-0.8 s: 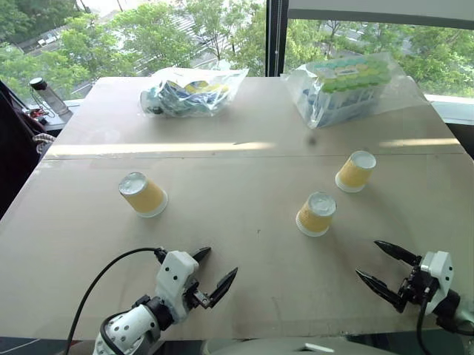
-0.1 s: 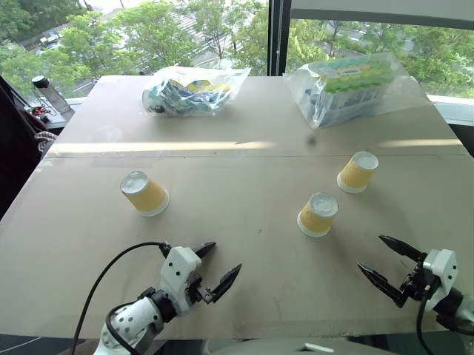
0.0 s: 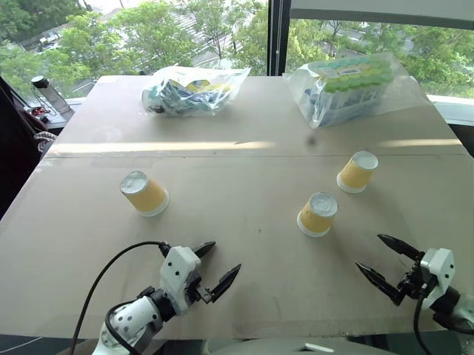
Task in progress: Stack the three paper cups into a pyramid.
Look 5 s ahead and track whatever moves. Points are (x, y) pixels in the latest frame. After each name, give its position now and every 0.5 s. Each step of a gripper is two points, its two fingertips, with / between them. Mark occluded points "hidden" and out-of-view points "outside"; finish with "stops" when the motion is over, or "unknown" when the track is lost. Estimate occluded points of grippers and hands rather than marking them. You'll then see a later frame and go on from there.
yellow paper cup: (317, 214) (317, 214) (310, 209) (278, 181) (264, 170) stops
yellow paper cup: (355, 172) (355, 172) (355, 172) (355, 172) (354, 172) (352, 170) (350, 169) (341, 171) (308, 175) (291, 177) (292, 175)
left gripper: (216, 242)/(241, 263) (224, 225)/(236, 261) (225, 211)/(231, 254) (213, 191)/(230, 220) (221, 176)/(242, 203) (244, 164)/(263, 195) (261, 155)/(279, 190) (254, 165)/(273, 199) (235, 181)/(257, 210) (209, 187)/(238, 208) (182, 184)/(217, 197)
right gripper: (355, 262)/(377, 235) (323, 233)/(345, 205) (297, 210)/(316, 185) (264, 179)/(283, 161) (272, 164)/(294, 149) (307, 160)/(335, 146) (334, 158)/(367, 147) (326, 161)/(354, 153) (296, 167)/(318, 156) (283, 179)/(305, 164) (292, 195)/(314, 175)

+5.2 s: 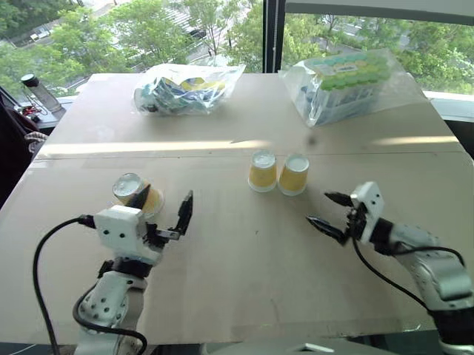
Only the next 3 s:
yellow paper cup: (140, 195) (140, 195) (138, 194) (169, 180) (249, 146) (281, 139) (280, 143)
left gripper: (150, 184)/(192, 190) (120, 184)/(162, 181) (112, 185)/(147, 180) (151, 168)/(177, 169) (243, 127)/(259, 142) (280, 117)/(291, 138) (279, 122)/(290, 143)
right gripper: (306, 217)/(324, 194) (306, 216)/(321, 181) (304, 212)/(318, 174) (314, 212)/(332, 175) (341, 214)/(366, 180) (354, 212)/(385, 178) (356, 208)/(388, 173)

